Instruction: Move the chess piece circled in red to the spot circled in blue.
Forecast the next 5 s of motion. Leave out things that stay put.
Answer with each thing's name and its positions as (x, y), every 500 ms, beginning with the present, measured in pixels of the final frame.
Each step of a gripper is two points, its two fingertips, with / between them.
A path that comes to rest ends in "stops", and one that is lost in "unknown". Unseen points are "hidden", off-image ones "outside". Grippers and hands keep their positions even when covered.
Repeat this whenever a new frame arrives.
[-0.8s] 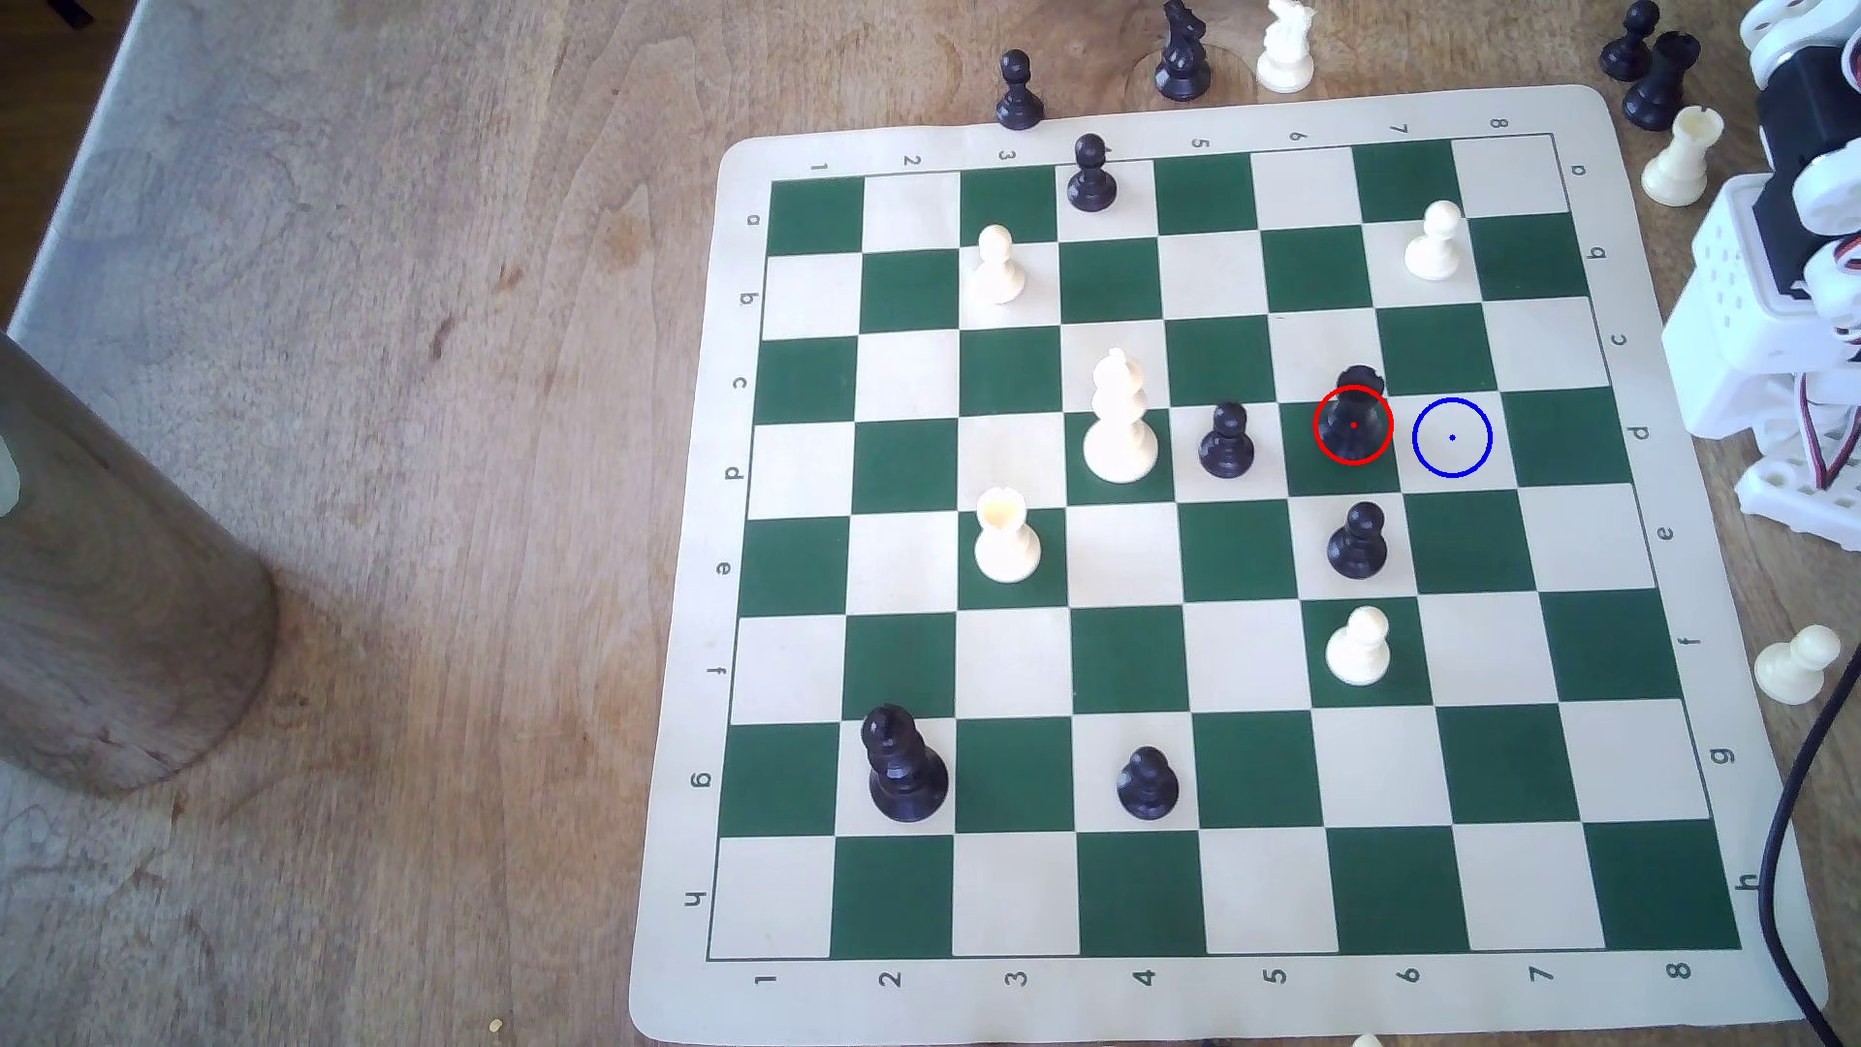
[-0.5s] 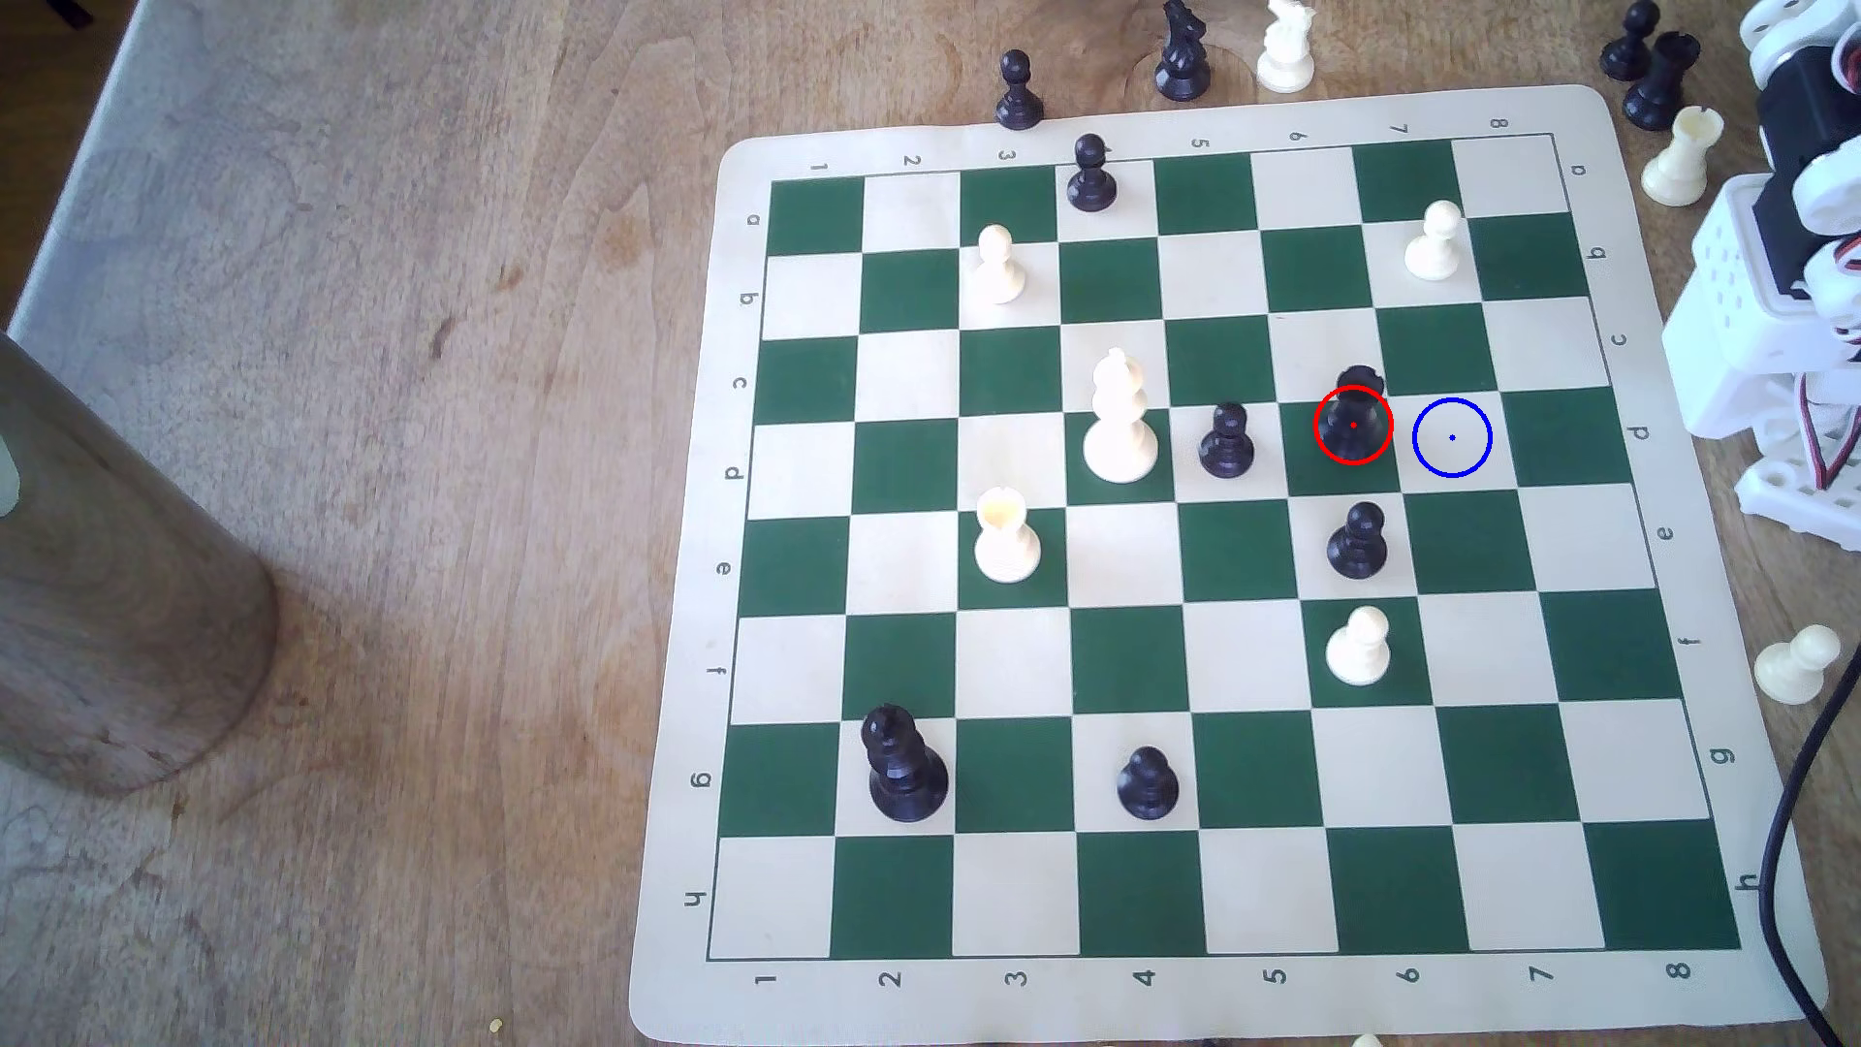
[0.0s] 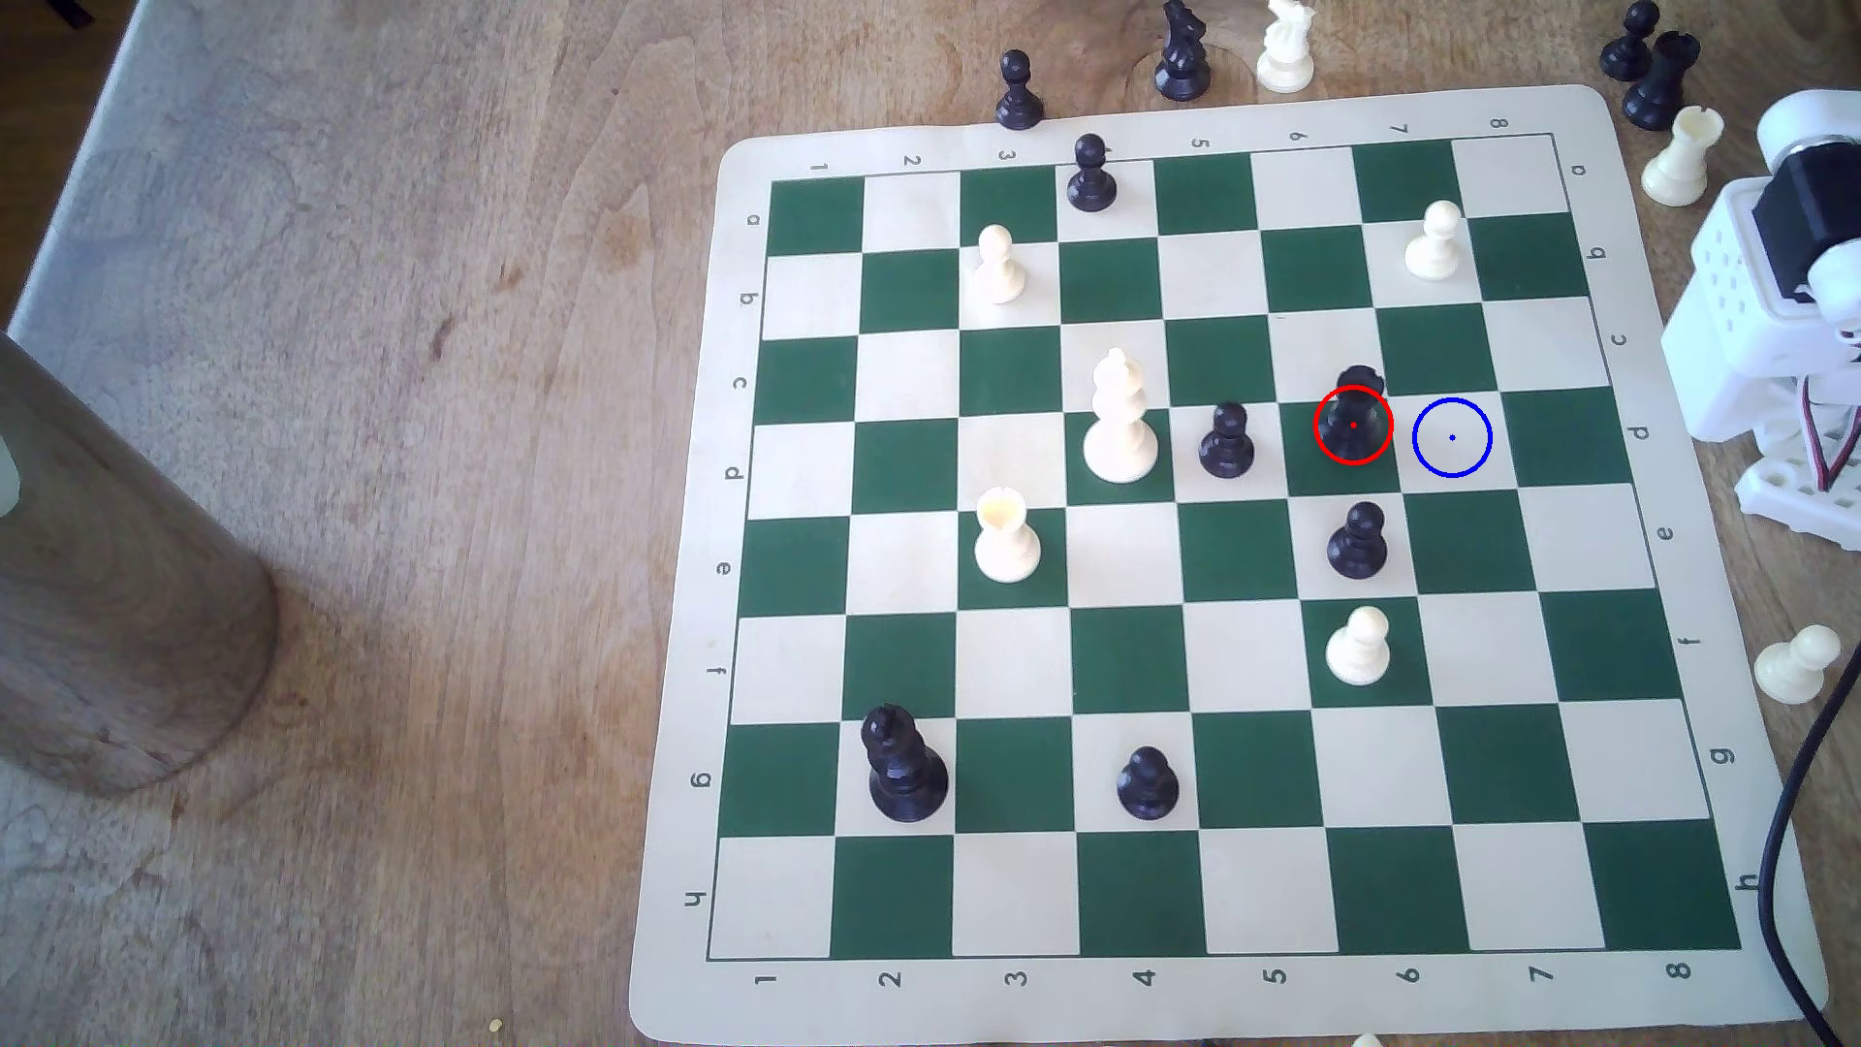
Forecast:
gripper: outside outside (1413, 151)/(1419, 130) (1397, 287)/(1420, 244) (1389, 374)/(1410, 326) (1354, 373)/(1383, 314) (1335, 400)/(1358, 352) (1334, 436)/(1354, 391) (1336, 433)/(1353, 395) (1330, 422)/(1339, 405) (1310, 402)/(1318, 387)

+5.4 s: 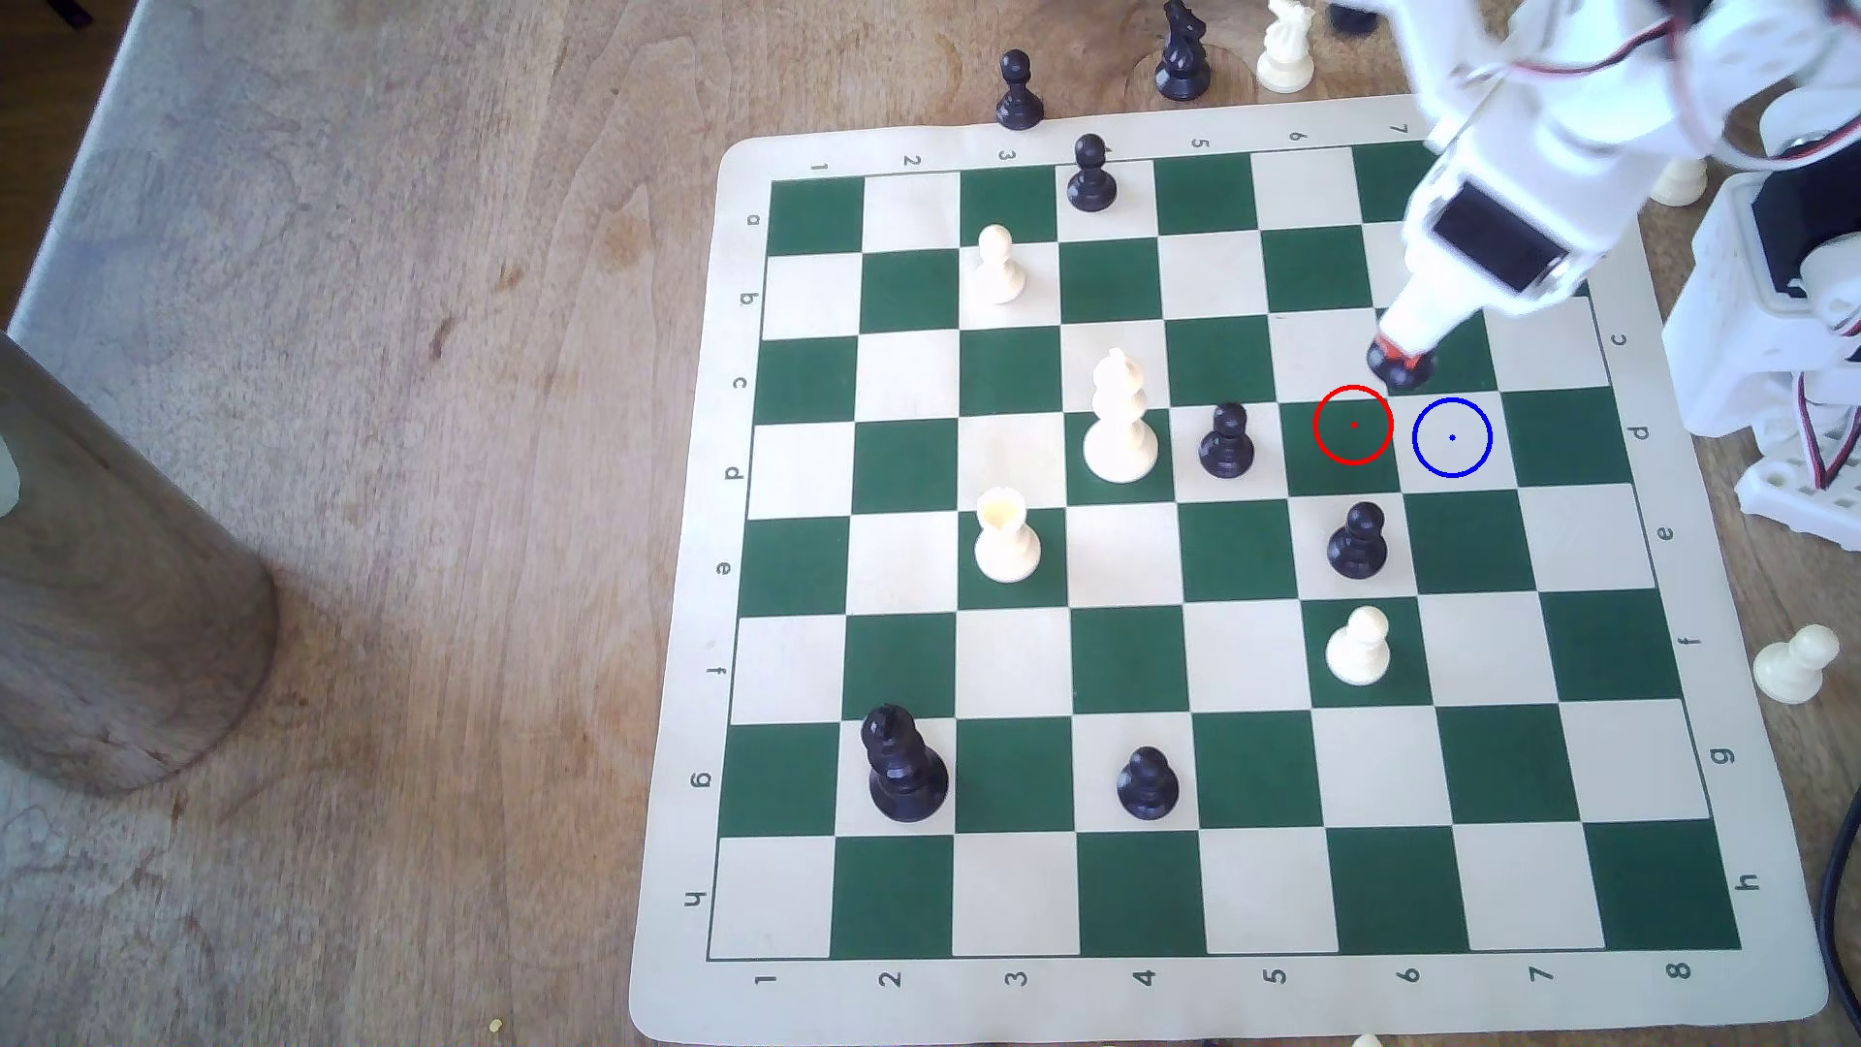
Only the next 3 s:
black chess piece: (1407, 349) (1474, 422) (1468, 431) stops
gripper: (1384, 357)/(1391, 342) (1460, 441)/(1462, 424) (1445, 452)/(1448, 434) (1430, 440)/(1433, 423) (1427, 442)/(1439, 380) (1536, 417)/(1541, 328) (1479, 403)/(1479, 399)

